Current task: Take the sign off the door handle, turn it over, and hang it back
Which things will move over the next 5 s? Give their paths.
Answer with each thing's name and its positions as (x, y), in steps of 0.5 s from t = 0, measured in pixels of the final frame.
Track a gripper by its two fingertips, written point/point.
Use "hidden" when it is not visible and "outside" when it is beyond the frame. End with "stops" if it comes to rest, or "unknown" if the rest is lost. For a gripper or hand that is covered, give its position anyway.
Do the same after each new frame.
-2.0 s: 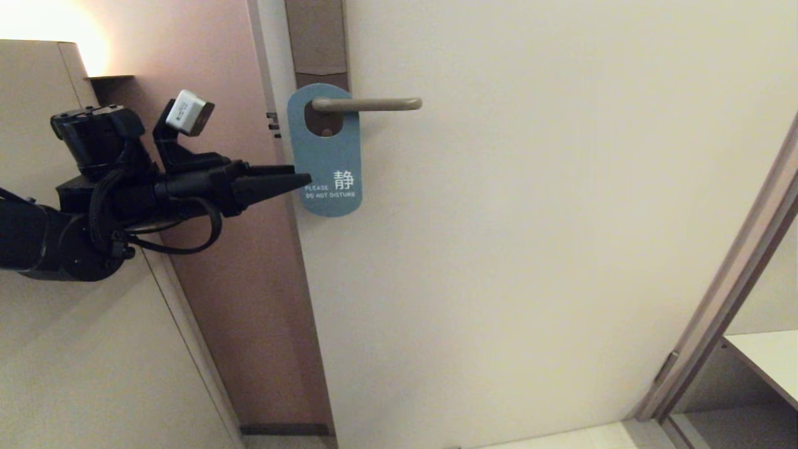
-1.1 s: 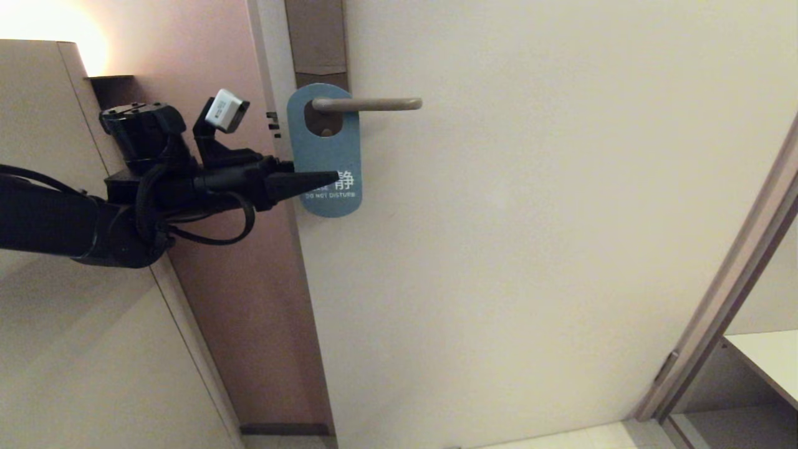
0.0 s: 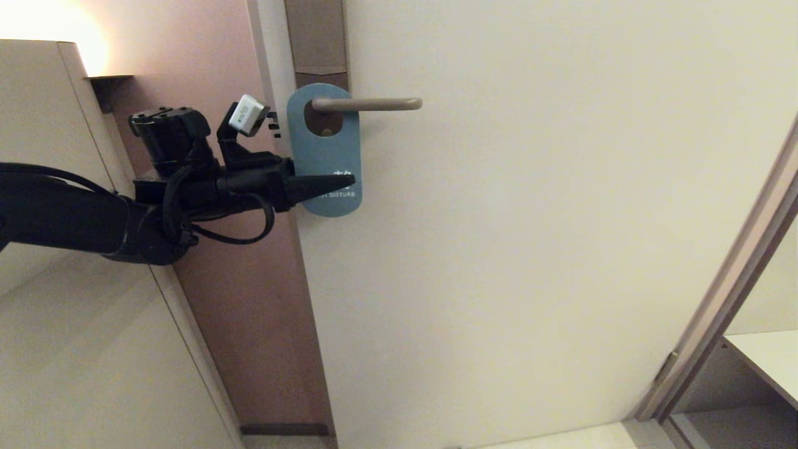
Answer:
robot's left gripper: (345, 171)/(352, 183) (344, 171)/(351, 183) (345, 172)/(352, 183) (348, 177)/(348, 177) (343, 175)/(343, 175) (335, 166)/(335, 167) (328, 167)/(328, 167) (325, 163)/(326, 163) (326, 159)/(326, 159) (325, 166)/(326, 167) (333, 158)/(334, 159)

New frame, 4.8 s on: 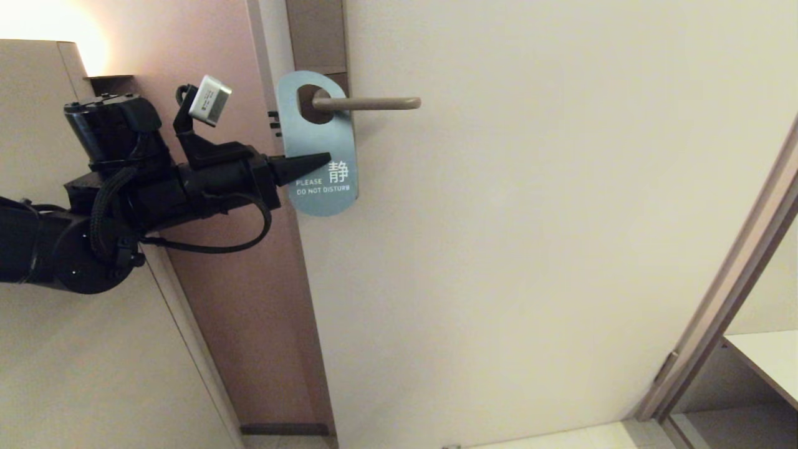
blue do-not-disturb sign: (319, 143) (331, 145) (344, 147) (343, 143) (337, 138) (340, 141) (349, 141) (362, 139) (374, 137) (382, 135) (385, 133)
robot's left gripper: (328, 161)/(329, 162) (342, 159)/(343, 159) (356, 156)/(357, 157) (350, 153)/(351, 154) (342, 150)/(343, 150) (340, 151)/(342, 152) (346, 157)/(347, 158) (355, 148)/(356, 149) (370, 149)/(372, 150) (378, 144)/(379, 145) (385, 150)/(387, 150)

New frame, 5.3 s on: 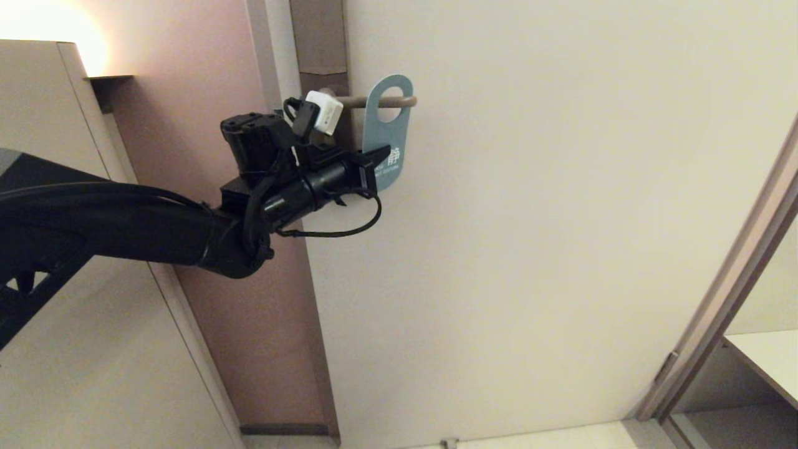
blue do-not-disturb sign: (387, 132) (387, 136) (392, 131) (398, 130) (409, 136) (428, 136) (446, 137) (472, 145) (499, 157) (514, 170) (530, 188)
robot's left gripper: (386, 152)/(387, 152) (386, 154)/(387, 154) (392, 149)/(394, 149) (399, 149)/(400, 150) (409, 155)/(410, 155) (428, 157)/(430, 158) (447, 158)/(448, 159) (476, 187)/(477, 188) (494, 209)/(495, 210) (506, 224)/(507, 225) (520, 245)/(521, 247)

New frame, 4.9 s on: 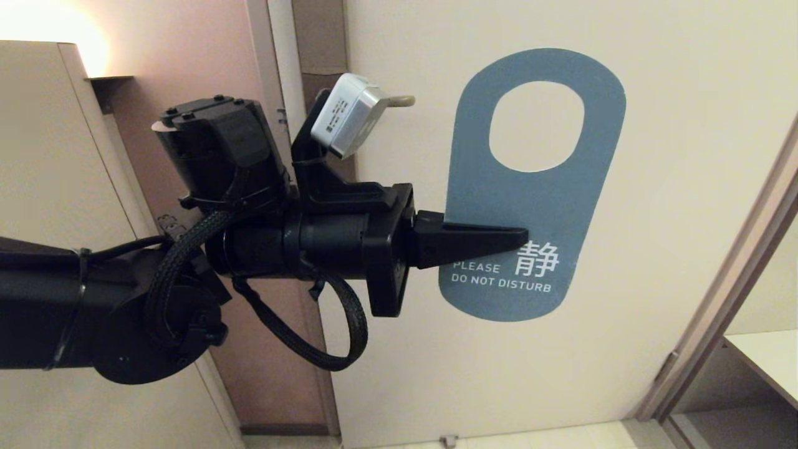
blue do-not-disturb sign: (530, 183) (530, 199) (544, 203) (611, 237) (647, 262) (639, 270) (638, 273) (643, 275) (657, 275) (671, 275) (677, 277)
robot's left gripper: (519, 240)/(520, 242) (518, 254)/(519, 256) (533, 258)/(534, 260) (584, 290)/(585, 293) (635, 303)/(637, 305) (622, 308)/(623, 311) (622, 310)/(623, 312) (627, 310)/(628, 312) (650, 313)/(651, 315) (662, 315)/(664, 317) (664, 315)/(666, 317)
robot's right gripper: outside outside outside outside (766, 405)/(767, 404) (737, 432)/(750, 386) (717, 431)/(732, 364) (667, 405)/(676, 326) (635, 408)/(640, 319) (621, 390)/(627, 305) (622, 371)/(626, 319)

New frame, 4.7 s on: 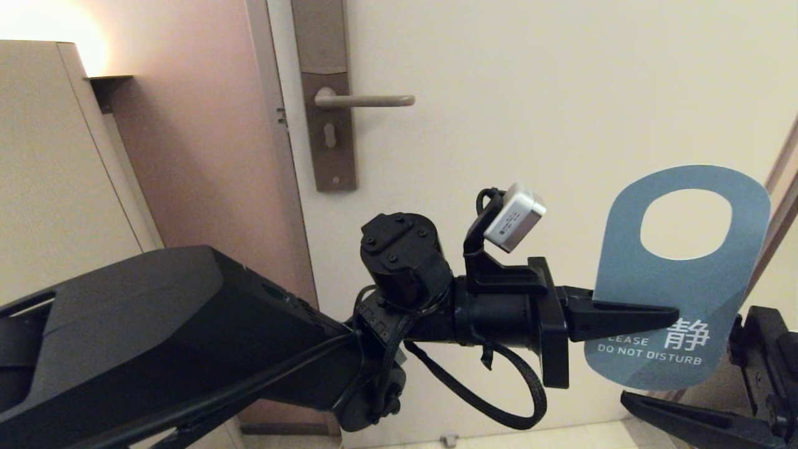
blue do-not-disturb sign: (677, 276) (677, 277) (677, 279) (677, 281) (673, 284) (671, 289) (670, 294) (671, 310) (677, 325) stops
robot's left gripper: (663, 315)/(665, 317) (664, 316)/(666, 318) (662, 317)/(664, 319) (650, 311)/(669, 333) (620, 293)/(663, 352) (544, 270)/(583, 327) (465, 266)/(493, 326) (408, 279)/(417, 310) (349, 290)/(350, 291) (287, 276)/(288, 277) (215, 279)/(216, 280)
robot's right gripper: (620, 389)/(627, 306) (624, 351)/(625, 335) (623, 344)/(623, 342) (620, 344)/(620, 342) (619, 348)/(619, 345) (618, 351)/(618, 349) (618, 354)/(619, 352) (622, 370)/(622, 367) (628, 384)/(628, 382) stops

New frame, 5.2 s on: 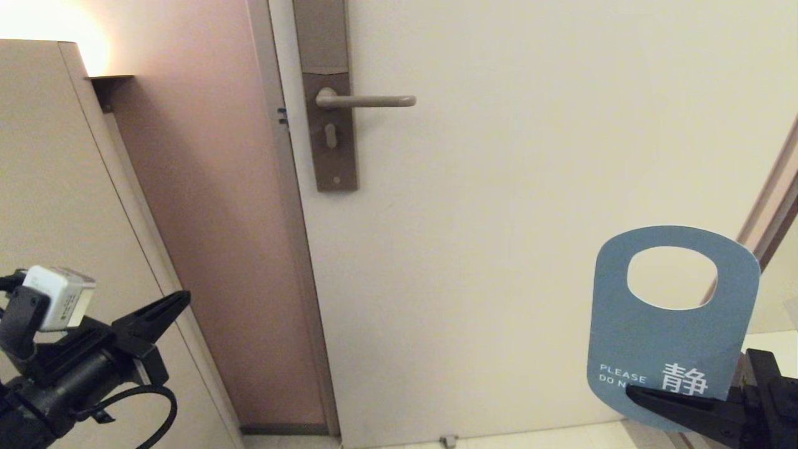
blue do-not-disturb sign: (672, 327) (677, 309) (675, 276) (659, 253) (648, 243) (638, 234) (634, 220) (630, 202) (614, 177) (594, 166) (577, 164)
robot's left gripper: (186, 299)/(187, 300) (109, 340)/(111, 340) (44, 427)/(47, 427) outside outside outside outside outside outside outside outside
robot's right gripper: (627, 383)/(627, 381) (630, 364)/(630, 362) (626, 334)/(626, 332) (614, 312)/(615, 310) (603, 295)/(604, 294) (598, 292)/(599, 290) (595, 284)/(595, 283) (591, 265)/(592, 264) (573, 237)/(574, 235) (557, 225)/(558, 224) (542, 215)/(543, 214)

